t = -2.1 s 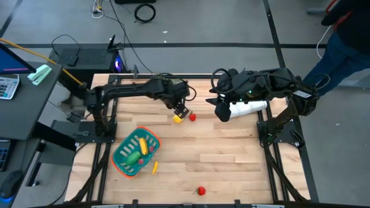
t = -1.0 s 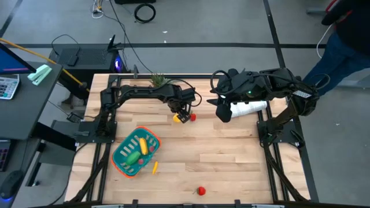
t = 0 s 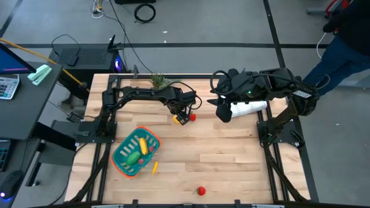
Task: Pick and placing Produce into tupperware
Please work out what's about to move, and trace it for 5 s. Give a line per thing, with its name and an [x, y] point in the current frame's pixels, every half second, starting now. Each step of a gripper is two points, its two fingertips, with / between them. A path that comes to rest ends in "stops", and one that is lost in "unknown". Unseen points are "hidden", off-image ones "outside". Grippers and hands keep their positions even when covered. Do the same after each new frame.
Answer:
round yellow fruit: [177, 118] [177, 118] [177, 118] [177, 118] [177, 119] [172, 124] [163, 133] [150, 144] [145, 149] [145, 150] [146, 153]
robot's left gripper: [176, 112]/[181, 118] [176, 111]/[182, 118] [175, 113]/[182, 120] [176, 115]/[181, 122] [176, 120]/[179, 124] [171, 119]/[174, 125] [159, 128]/[164, 135] [136, 137]/[142, 141] [143, 144]/[149, 148] [144, 144]/[151, 149] [154, 143]/[160, 147]

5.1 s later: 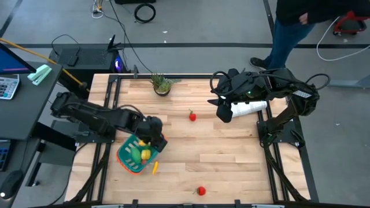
small red pepper: [193, 117] [193, 117] [193, 117] [193, 117] [193, 117] [193, 117] [193, 118] [193, 118] [193, 118] [192, 118] [176, 125]
robot's left gripper: [158, 141]/[164, 145] [171, 113]/[178, 117] [184, 114]/[191, 115] [190, 111]/[196, 112] [189, 112]/[195, 112] [187, 112]/[194, 112] [187, 111]/[193, 111] [189, 112]/[194, 112] [190, 114]/[194, 114] [195, 113]/[195, 113] [182, 117]/[182, 117]

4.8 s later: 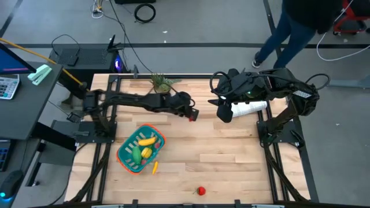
teal basket with orange rim: [141, 148] [141, 148] [141, 148] [141, 148] [142, 149] [143, 150] [143, 150] [138, 149] [134, 149] stops
small red pepper: [191, 118] [152, 137] hidden hidden hidden hidden [158, 148] [152, 146] [147, 144] stops
yellow banana: [147, 141] [147, 141] hidden hidden hidden hidden [149, 142] [145, 141] [140, 140] [138, 139] [136, 139]
robot's left gripper: [194, 112]/[194, 112] [155, 131]/[155, 131] [146, 140]/[146, 140] [153, 144]/[153, 144] [152, 146]/[156, 147] [156, 148]/[161, 151] [156, 174]/[161, 176] [157, 181]/[161, 181] [158, 174]/[162, 175] [152, 172]/[156, 173] [146, 169]/[149, 171]

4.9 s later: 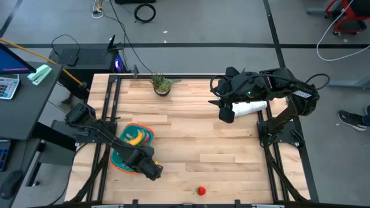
robot's left gripper: [146, 169]/[148, 170] [152, 171]/[155, 172] [152, 168]/[156, 170] [150, 164]/[158, 167] [161, 168]/[168, 171] [163, 169]/[169, 172] [156, 166]/[161, 168] [153, 165]/[159, 168] [155, 167]/[158, 169] [152, 161]/[153, 161] [143, 147]/[143, 147]

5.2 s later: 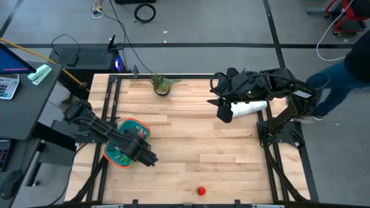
round red pepper: [201, 191] [201, 191] [201, 191] [201, 191] [201, 191] hidden hidden hidden hidden hidden [154, 132]
robot's left gripper: [129, 148]/[129, 148] [125, 146]/[129, 146] [129, 142]/[137, 144] [146, 120]/[152, 124] [154, 106]/[160, 109] [165, 107]/[170, 111] [165, 110]/[170, 115] [165, 110]/[171, 114] [165, 110]/[171, 115] [160, 103]/[163, 105] [144, 70]/[146, 71]
robot's right gripper: [207, 101]/[210, 92] [207, 101]/[210, 92] [209, 113]/[212, 104] [210, 160]/[207, 151] [198, 180]/[194, 171] [191, 196]/[187, 187] [195, 199]/[190, 190] [195, 198]/[191, 190] [194, 197]/[192, 191] [183, 182]/[183, 182] [151, 128]/[151, 128]

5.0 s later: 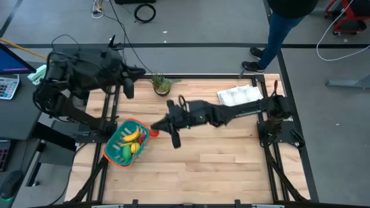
round red pepper: [154, 132] [135, 136] [140, 136] stops
robot's left gripper: [144, 70]/[146, 71] [141, 59]/[142, 60] [141, 60]/[141, 60] [140, 61]/[141, 61] [140, 61]/[141, 61] [133, 60]/[134, 60] [85, 65]/[85, 66] [106, 84]/[106, 84] [128, 95]/[128, 96] [129, 98]/[129, 98] [138, 103]/[138, 103]
robot's right gripper: [151, 128]/[151, 128] [131, 132]/[131, 132] [135, 132]/[135, 132] [138, 130]/[138, 130] [138, 134]/[138, 131] [165, 123]/[164, 118] [280, 96]/[276, 90] [273, 112]/[269, 105] [251, 120]/[248, 115] [241, 128]/[238, 124] [237, 128]/[234, 124]

